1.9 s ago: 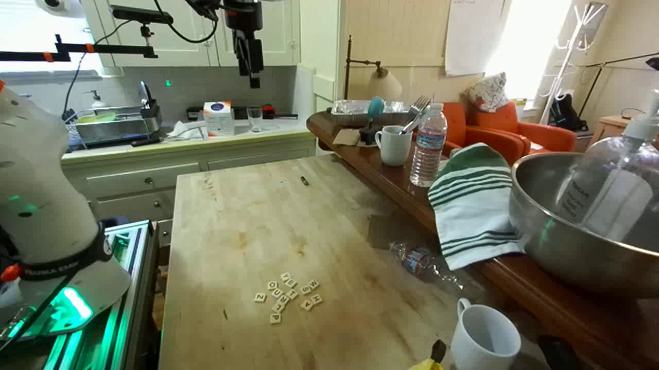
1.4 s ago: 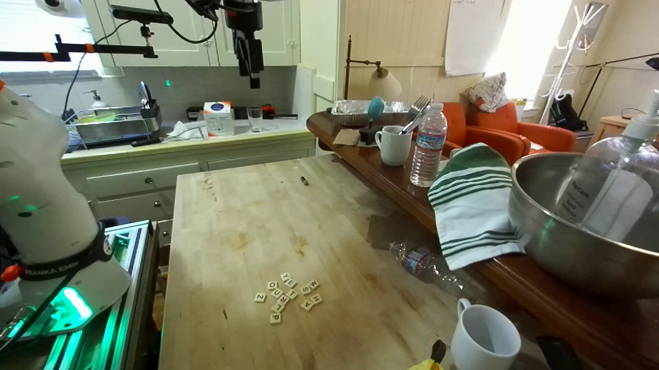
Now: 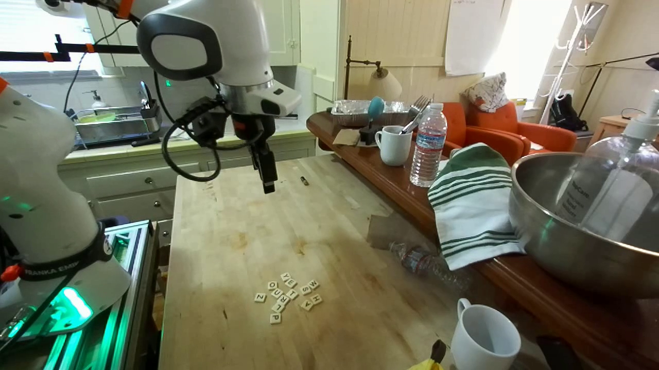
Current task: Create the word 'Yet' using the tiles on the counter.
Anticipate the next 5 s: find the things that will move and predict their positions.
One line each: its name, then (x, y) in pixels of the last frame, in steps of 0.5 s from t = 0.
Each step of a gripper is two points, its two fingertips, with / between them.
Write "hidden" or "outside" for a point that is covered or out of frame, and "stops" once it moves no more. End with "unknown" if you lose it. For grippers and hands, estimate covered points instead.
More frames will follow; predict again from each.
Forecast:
cream letter tile T: (285, 276) (285, 276) (285, 276) (285, 276) (285, 276) (285, 276) (285, 276) (286, 275) (288, 269) (288, 260) (287, 252)
gripper: (270, 193)/(259, 171) (270, 205)/(259, 182) (275, 220)/(265, 196) (280, 251)/(271, 230) (278, 261)/(274, 254) (279, 268)/(279, 268) (280, 276)/(280, 275) (282, 276)/(282, 276) (284, 268)/(284, 268) (284, 259)/(284, 259) (283, 251)/(283, 251)

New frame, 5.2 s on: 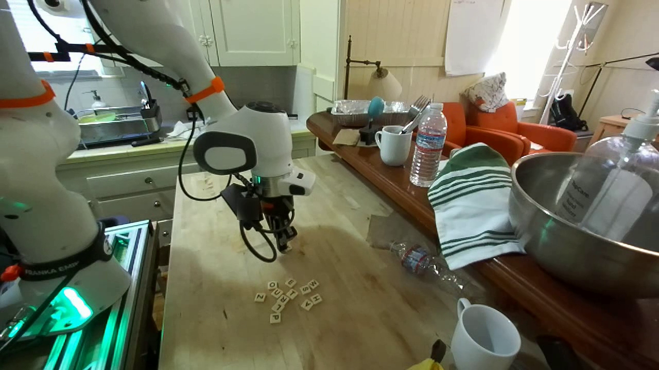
gripper: (283, 249)/(282, 249) (280, 245)/(280, 245) (277, 241)/(277, 241) (278, 235)/(278, 235) (286, 227)/(286, 227) (292, 244)/(292, 244) (288, 264)/(288, 264) (284, 279)/(284, 279) (291, 283)/(291, 283) stops

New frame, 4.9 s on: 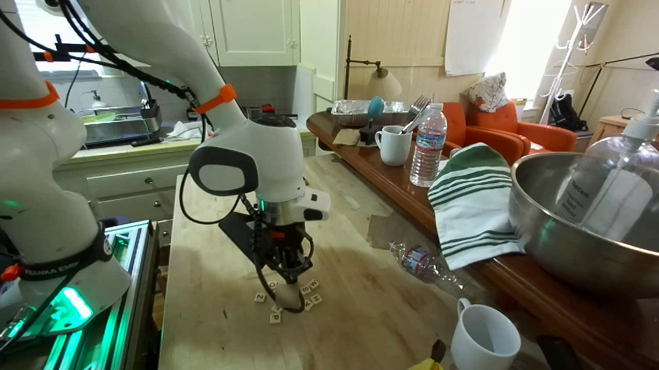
gripper: (292, 283)/(292, 283) (292, 276)/(291, 276) (287, 266)/(286, 266) (283, 259)/(283, 259) (282, 253)/(282, 252) (282, 248)/(282, 247) stops

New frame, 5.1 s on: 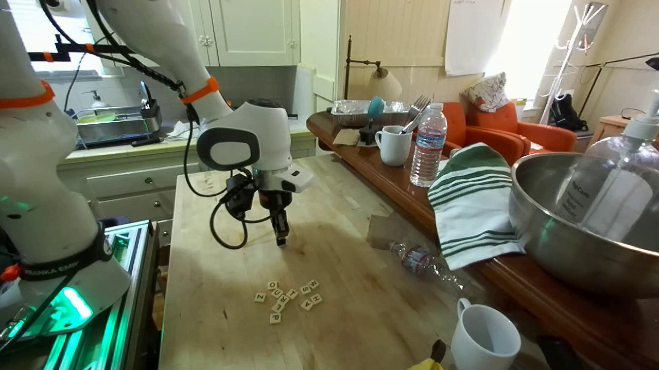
gripper: (282, 243)/(281, 243) (282, 242)/(282, 242) (282, 241)/(282, 241) (281, 240)/(281, 240) (283, 236)/(283, 236) (289, 230)/(289, 229) (290, 242)/(290, 242) (288, 260)/(288, 260) (288, 278)/(287, 278) (295, 291)/(295, 291) (291, 298)/(291, 298)

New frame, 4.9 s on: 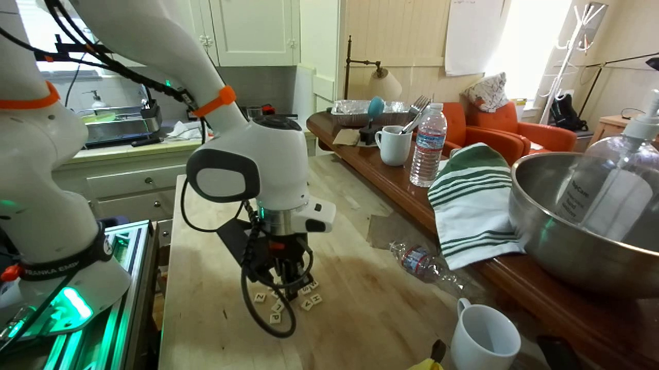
gripper: (292, 298)/(291, 297) (291, 297)/(291, 297) (292, 295)/(291, 295) (292, 292)/(292, 292) (291, 286)/(291, 285) (288, 276)/(287, 275) (286, 266)/(286, 266) (284, 258)/(284, 258) (283, 252)/(283, 252) (282, 245)/(282, 245) (281, 243)/(281, 243)

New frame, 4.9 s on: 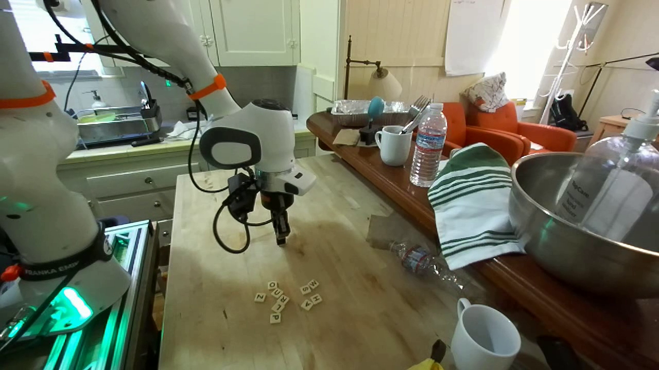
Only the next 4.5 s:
gripper: (281, 243)/(281, 243) (281, 242)/(281, 242) (279, 241)/(279, 241) (278, 239)/(278, 239) (279, 235)/(279, 235) (282, 228)/(281, 227) (283, 227)/(275, 216) (281, 225)/(267, 208) stops

